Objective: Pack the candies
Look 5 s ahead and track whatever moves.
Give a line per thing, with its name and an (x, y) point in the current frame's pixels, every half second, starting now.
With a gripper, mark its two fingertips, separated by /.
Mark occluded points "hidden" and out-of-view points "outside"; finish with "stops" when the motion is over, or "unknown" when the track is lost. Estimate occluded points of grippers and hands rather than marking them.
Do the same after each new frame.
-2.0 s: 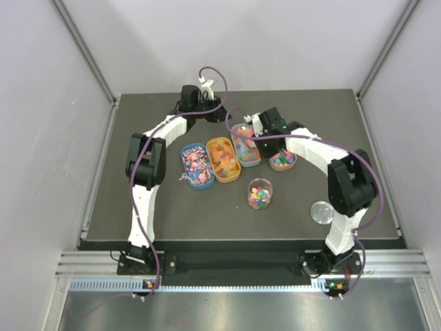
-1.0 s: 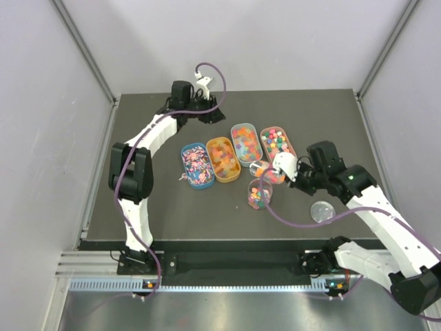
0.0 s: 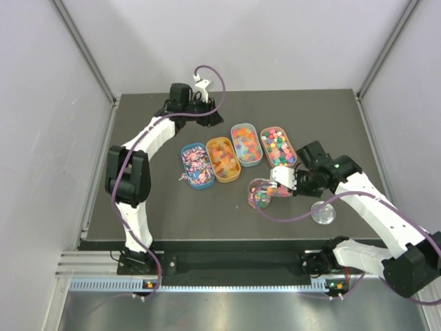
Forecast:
metal scoop: (277, 189) (280, 187) (278, 188) (275, 189) (273, 186) (274, 181) (291, 164) (288, 149) (278, 132) (276, 146) (283, 152)
robot's left gripper: (219, 119)/(223, 120) (219, 121)/(223, 122) (219, 120)/(223, 122) (220, 120)/(223, 121) (220, 122)/(223, 123) (219, 121)/(222, 122) (214, 113)/(218, 114) (213, 116)/(217, 118) (213, 114)/(219, 116) (227, 117)/(233, 119) (235, 117)/(241, 119)
robot's right gripper: (307, 191)/(307, 189) (315, 184)/(314, 182) (311, 181)/(310, 179) (310, 179)/(310, 177) (308, 178)/(307, 176) (310, 173)/(309, 171) (326, 175)/(327, 173) (313, 159)/(314, 157) (297, 138)/(298, 136) (300, 151)/(301, 149) (310, 158)/(311, 157)

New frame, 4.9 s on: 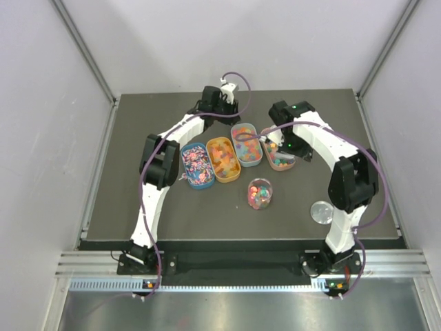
light blue tray of gummies: (246, 145) (246, 145) (247, 145) (251, 146) (252, 148) (252, 148) (252, 149) (251, 150) (250, 152) stops
metal scoop: (284, 155) (273, 147) (262, 152) (255, 146) (252, 145) (250, 150) (249, 152) (251, 155) (253, 159) (252, 158) (251, 154)
robot's left gripper: (235, 117)/(240, 119) (238, 120)/(242, 122) (239, 124)/(243, 126) (241, 128)/(242, 129) (238, 130)/(239, 131) (237, 131)/(238, 132) stops
robot's right gripper: (310, 159)/(311, 158) (292, 147)/(293, 145) (290, 149)/(290, 147) (284, 141)/(284, 140) (288, 139)/(288, 137) (290, 141)/(290, 140) (280, 141)/(280, 139) (281, 158)/(282, 156) (277, 169)/(278, 168) (272, 163)/(273, 161) (269, 165)/(270, 164)

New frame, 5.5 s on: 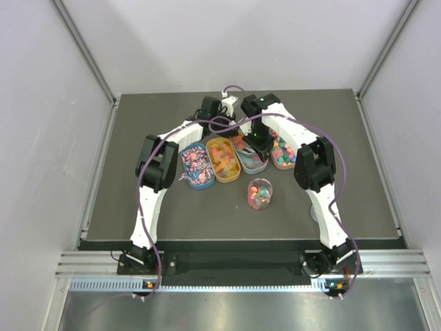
metal scoop: (249, 151) (248, 150) (248, 152) (251, 154) (250, 152) (250, 149) (249, 149) (250, 148) (251, 148) (254, 144) (258, 138)
robot's left gripper: (238, 134)/(239, 135) (238, 134)/(238, 135) (238, 135)/(239, 136) (240, 136)/(241, 136) (241, 134)/(241, 134) (240, 132)/(240, 132) (240, 135)/(240, 135) (241, 135)/(241, 135) (241, 130)/(246, 132) (230, 107)/(236, 108) (217, 107)/(226, 110)
robot's right gripper: (263, 161)/(264, 160) (263, 164)/(264, 163) (264, 167)/(265, 166) (266, 170)/(267, 168) (266, 168)/(267, 167) (265, 167)/(266, 166) (266, 167)/(267, 166) (268, 166)/(269, 164) (270, 165)/(271, 163) (272, 163)/(273, 162) (276, 149)/(277, 147)

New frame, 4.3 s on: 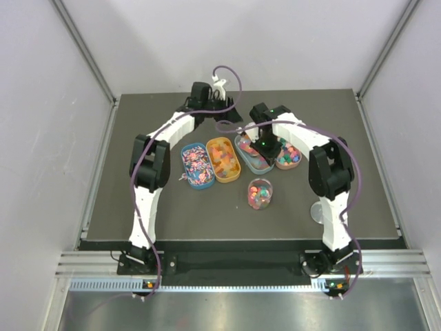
metal scoop: (252, 148) (256, 141) (264, 147) (271, 167) (276, 185) (277, 190) (274, 186) (271, 184) (271, 182) (274, 164) (282, 127)
robot's left gripper: (237, 118)/(242, 120) (221, 105)/(228, 108) (214, 110)/(223, 114) (213, 109)/(222, 113) (212, 110)/(221, 114) (211, 114)/(220, 118) (211, 116)/(220, 119) (212, 115)/(221, 119) (210, 115)/(219, 118) (179, 121)/(181, 121) (172, 149)/(172, 149)
robot's right gripper: (271, 164)/(272, 163) (273, 152)/(275, 151) (285, 161)/(286, 159) (300, 180)/(300, 178) (307, 194)/(307, 192) (311, 192)/(311, 190) (307, 183)/(307, 181) (307, 181)/(307, 179) (308, 177)/(308, 175) (307, 164)/(307, 161) (308, 137)/(310, 135)

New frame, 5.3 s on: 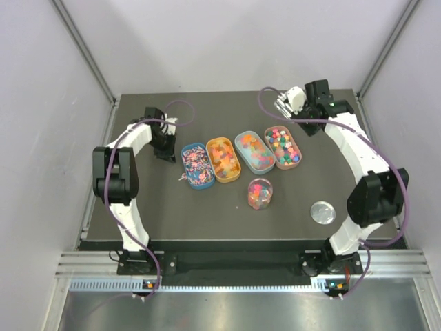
blue tray of lollipops: (198, 165) (200, 165) (208, 163) (219, 161) (230, 161) (237, 157) (245, 157) (253, 157) stops
orange tray of gummies: (223, 159) (226, 159) (233, 157) (244, 157) (255, 157) (262, 154) (272, 155) (280, 155) stops
light blue tray of gummies: (255, 152) (256, 152) (260, 152) (270, 152) (281, 152) (288, 151) (298, 153) (306, 154) stops
pink tray of colorful candies: (283, 148) (283, 148) (286, 149) (296, 152) (308, 152) (317, 149) (328, 153) (338, 157) stops
metal scoop: (287, 110) (298, 118) (298, 130) (306, 135) (314, 130) (316, 124) (315, 117) (311, 110) (292, 118) (265, 141) (257, 143)
robot's left gripper: (175, 162)/(175, 162) (180, 168)/(180, 168) (195, 170)/(195, 170) (205, 166)/(205, 166) (215, 166)/(215, 166) (221, 159)/(221, 159) (238, 154)/(238, 154) (228, 150)/(228, 150) (229, 155)/(229, 155) (229, 155)/(229, 155) (229, 166)/(229, 166)
robot's right gripper: (308, 130)/(309, 129) (318, 140)/(319, 139) (310, 150)/(311, 149) (323, 153)/(325, 152) (328, 147)/(330, 146) (331, 141)/(333, 140) (323, 138)/(324, 137) (333, 126)/(335, 125) (311, 128)/(312, 126) (300, 131)/(300, 129) (289, 122)/(288, 120)

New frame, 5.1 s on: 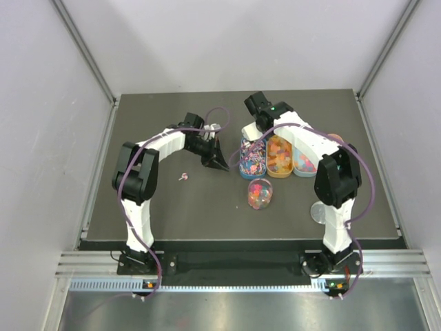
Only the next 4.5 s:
metal scoop: (256, 143) (253, 148) (253, 148) (254, 143) (252, 144) (251, 150) (251, 156) stops
robot's left gripper: (230, 169)/(230, 169) (236, 172)/(236, 172) (236, 175)/(236, 175) (237, 182)/(237, 182) (241, 184)/(241, 184) (242, 184)/(242, 184) (243, 184)/(243, 184) (242, 181)/(242, 181) (241, 180)/(241, 180) (242, 174)/(242, 174)
robot's right gripper: (287, 119)/(286, 118) (283, 122)/(282, 120) (284, 119)/(283, 117) (287, 112)/(286, 110) (285, 113)/(283, 111) (281, 119)/(280, 117) (278, 124)/(277, 123) (277, 126)/(276, 124) (274, 129)/(273, 127) (277, 132)/(276, 130)

